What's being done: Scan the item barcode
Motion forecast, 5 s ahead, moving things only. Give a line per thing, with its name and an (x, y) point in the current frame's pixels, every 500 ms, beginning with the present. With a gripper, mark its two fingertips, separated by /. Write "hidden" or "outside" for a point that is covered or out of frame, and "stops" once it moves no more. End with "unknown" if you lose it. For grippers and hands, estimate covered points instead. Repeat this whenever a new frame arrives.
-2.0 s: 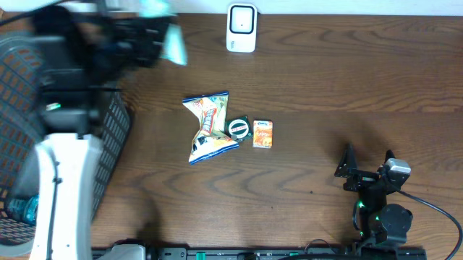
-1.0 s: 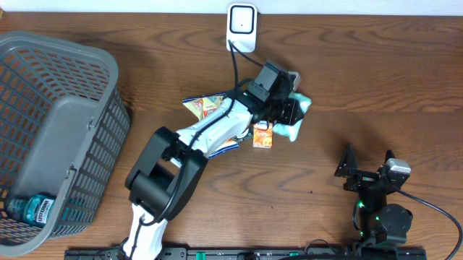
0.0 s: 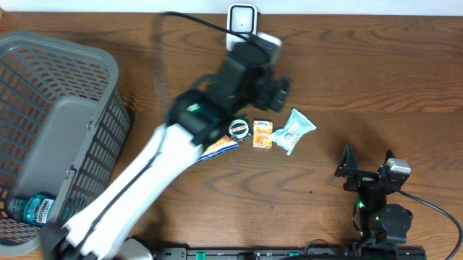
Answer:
blue Listerine bottle: (39, 210) hidden hidden hidden hidden hidden hidden (58, 194) (58, 194) (59, 192) (63, 178)
robot's left gripper: (243, 60)/(282, 75) (33, 74)/(83, 53) (5, 157)/(36, 119) (26, 210)/(38, 173) (32, 222)/(41, 186) (50, 229)/(58, 195) (49, 210)/(58, 177) (50, 200)/(57, 180) (49, 206)/(61, 173) (53, 197)/(59, 182) (58, 195)/(64, 178)

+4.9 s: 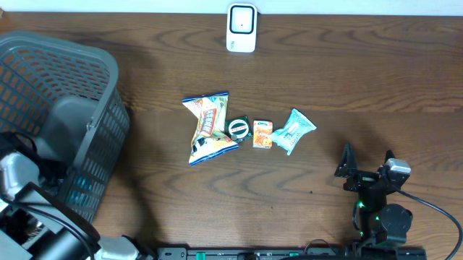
light teal wipes packet: (293, 131) (293, 131) (293, 131) (293, 131) (293, 131) (293, 131) hidden hidden (247, 82) stops
blue Listerine bottle: (61, 189) (72, 135) (83, 80) (143, 59) (247, 96) (289, 130) (304, 145) (284, 132) (262, 118) (282, 139) (282, 139)
yellow snack bag: (210, 127) (210, 127) (210, 127) (210, 127) (210, 127) (210, 127) (209, 127) (203, 127) (185, 126) stops
dark green pack with round label: (239, 129) (239, 129) (239, 129) (239, 129) (239, 129) hidden (238, 129) (232, 130) (218, 131) (218, 131) hidden
small orange pack: (263, 134) (263, 134) (263, 134) (263, 134) (263, 134) (263, 134) hidden hidden (236, 117) (236, 117) hidden
robot's left gripper: (56, 197)/(63, 181) (30, 150)/(35, 130) (22, 86)/(26, 67) (149, 50)/(164, 40) (247, 97)/(266, 96) (291, 130)/(308, 135) (305, 146)/(320, 154) (276, 125)/(292, 129) (258, 116)/(274, 119) (275, 129)/(294, 138) (262, 64)/(292, 83)

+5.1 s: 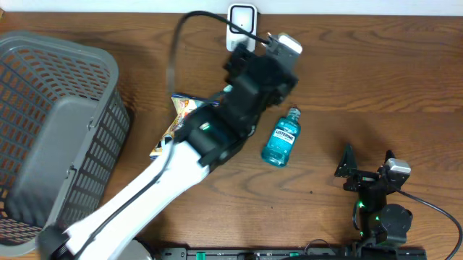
robot's left gripper: (250, 41)/(284, 62) (209, 13)/(236, 47) (128, 36)/(172, 66) (51, 98)/(122, 110) outside/(83, 152) outside/(30, 225) outside outside/(71, 210) (82, 162)/(133, 160) (124, 151)/(164, 153) (136, 157)/(171, 156)
robot's right gripper: (349, 144)/(386, 150) (349, 144)/(386, 150) (349, 144)/(386, 150) (349, 144)/(386, 150) (349, 144)/(386, 150) (349, 144)/(386, 150) (349, 144)/(386, 150) (349, 144)/(386, 150) (349, 143)/(382, 151) (349, 142)/(374, 151) (331, 147)/(355, 148)

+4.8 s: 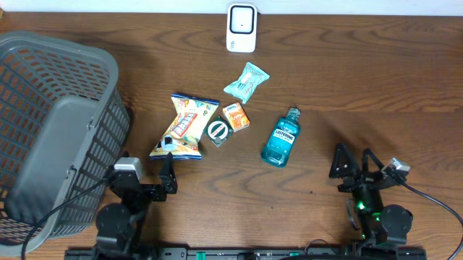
blue Listerine bottle: (282, 139) (282, 139) (282, 139) (282, 139) (282, 139) (282, 139) (282, 139) (280, 137) (275, 134) (269, 131) (265, 131)
robot's right gripper: (340, 144)/(364, 149) (323, 152)/(345, 149) (314, 158)/(327, 157) (318, 134)/(331, 147) (284, 102)/(315, 114) (275, 118)/(305, 132) (273, 126)/(298, 137) (274, 136)/(296, 145) (282, 141)/(296, 145) (262, 137)/(269, 138) (260, 139)/(268, 138)

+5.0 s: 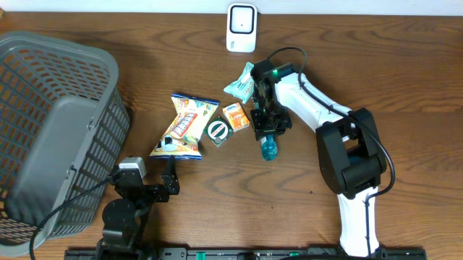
blue Listerine bottle: (265, 131) (264, 103) (265, 75) hidden (288, 72) (283, 77) (279, 75) (275, 75) (274, 81) (276, 102) (268, 135)
robot's right gripper: (260, 139)/(268, 138) (260, 120)/(267, 119) (262, 81)/(270, 80) (278, 61)/(288, 61) (280, 75)/(288, 76) (278, 79)/(286, 79) (272, 77)/(280, 76) (267, 82)/(281, 81) (269, 87)/(275, 87) (275, 115)/(282, 114) (270, 148)/(281, 146)

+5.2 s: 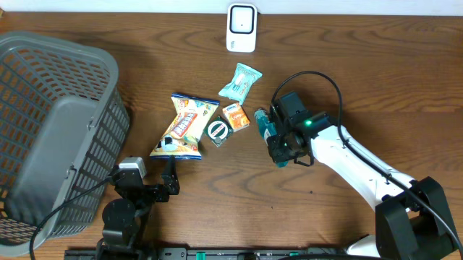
blue Listerine bottle: (271, 139) (272, 144) (273, 148) (273, 148) (268, 150) (261, 152) stops
small orange pack: (236, 117) (236, 117) (236, 117) (236, 117) (233, 119) (229, 122) (229, 122) hidden hidden (229, 124) (229, 124)
robot's right gripper: (273, 153)/(283, 150) (272, 157)/(289, 152) (254, 148)/(284, 139) (254, 135)/(282, 125) (259, 138)/(275, 131) (244, 146)/(266, 135) (238, 139)/(263, 125) (255, 147)/(268, 138) (264, 148)/(270, 142) (256, 148)/(263, 142) (256, 148)/(266, 142)

